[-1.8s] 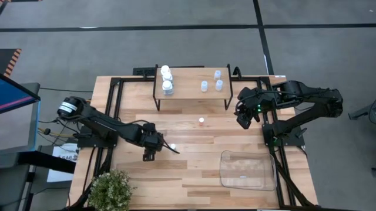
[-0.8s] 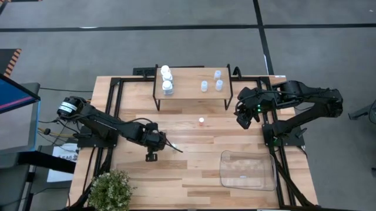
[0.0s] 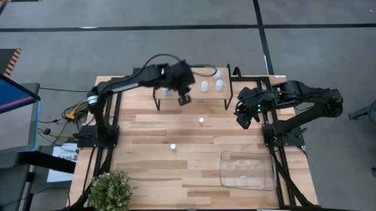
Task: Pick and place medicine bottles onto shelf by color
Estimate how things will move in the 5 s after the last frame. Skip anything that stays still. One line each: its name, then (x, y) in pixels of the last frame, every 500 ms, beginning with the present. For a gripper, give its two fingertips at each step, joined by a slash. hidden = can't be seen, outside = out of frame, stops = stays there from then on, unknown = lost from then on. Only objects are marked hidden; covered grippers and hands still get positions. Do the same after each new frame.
robot's left gripper: (188, 85)/(189, 88) (188, 82)/(189, 85) (187, 80)/(189, 87) (195, 77)/(196, 85) (179, 107)/(178, 116) (164, 112)/(164, 120) (154, 100)/(156, 106) (146, 93)/(147, 98) stops
robot's right gripper: (234, 114)/(237, 109) (234, 114)/(237, 109) (234, 114)/(237, 109) (233, 114)/(237, 108) (217, 120)/(220, 114) (223, 113)/(226, 106) (202, 97)/(208, 92) (193, 97)/(197, 96) (192, 97)/(194, 97) (187, 94)/(189, 93) (187, 95)/(189, 94)

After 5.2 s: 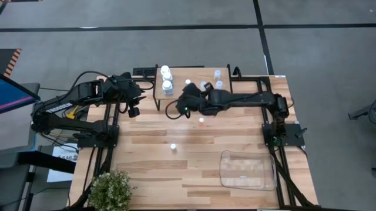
translucent white bottle: (204, 86) hidden hidden hidden hidden hidden (213, 87) (211, 87) (211, 87) hidden hidden
robot's right gripper: (189, 93)/(191, 91) (194, 89)/(195, 87) (199, 83)/(200, 81) (195, 84)/(196, 82) (198, 85)/(198, 83) (200, 86)/(201, 84) (205, 86)/(205, 84) (201, 82)/(202, 81) (193, 73)/(194, 71) (211, 105)/(213, 102) (203, 125)/(209, 116)

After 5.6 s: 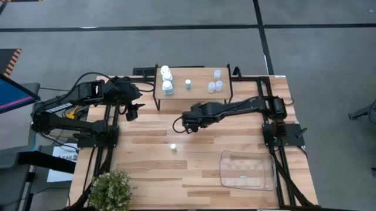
robot's right gripper: (195, 125)/(205, 120) (197, 122)/(207, 119) (196, 122)/(206, 118) (197, 123)/(206, 119) (198, 123)/(205, 119) (199, 124)/(202, 122) (188, 111)/(191, 109) (193, 93)/(196, 91) (196, 86)/(198, 83) (196, 84)/(198, 81) (197, 82)/(197, 79)

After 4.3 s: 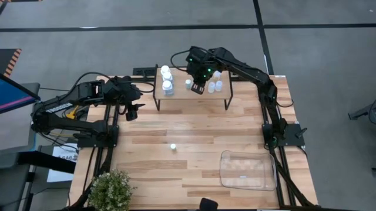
robot's left gripper: (143, 95)/(145, 104) (144, 94)/(146, 103) (144, 94)/(146, 103) (144, 94)/(146, 103) (144, 94)/(146, 103) (144, 94)/(146, 103) (152, 105)/(152, 114) (167, 131)/(164, 140) (170, 139)/(167, 147) (173, 143)/(170, 152) (176, 141)/(173, 150)
robot's right gripper: (196, 84)/(197, 80) (196, 83)/(197, 79) (196, 84)/(197, 80) (195, 85)/(196, 81) (195, 87)/(197, 80) (194, 85)/(196, 77) (208, 89)/(210, 80) (230, 85)/(232, 75) (242, 85)/(244, 75) (235, 109)/(236, 101) (231, 129)/(232, 120)

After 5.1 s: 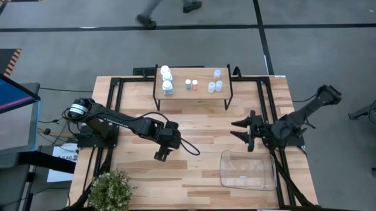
robot's left gripper: (176, 141)/(173, 150) (177, 144)/(173, 152) (177, 145)/(173, 153) (177, 144)/(173, 153) (177, 144)/(173, 153) (176, 144)/(173, 152) (176, 142)/(173, 150) (175, 144)/(173, 150) (182, 135)/(181, 138) (186, 94)/(186, 97) (182, 88)/(182, 92)
robot's right gripper: (231, 132)/(232, 123) (227, 134)/(228, 127) (222, 141)/(222, 135) (225, 136)/(225, 134) (229, 133)/(229, 133) (235, 132)/(235, 132) stops

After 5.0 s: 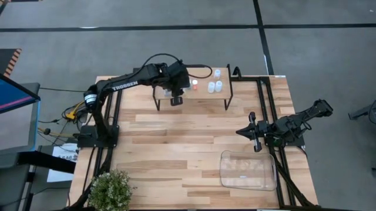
robot's left gripper: (182, 88)/(182, 92) (183, 85)/(183, 89) (183, 83)/(183, 90) (189, 75)/(190, 82) (187, 100)/(187, 107) (165, 121)/(165, 128) (149, 119)/(149, 125) (142, 114)/(143, 119) (144, 118)/(145, 123) stops

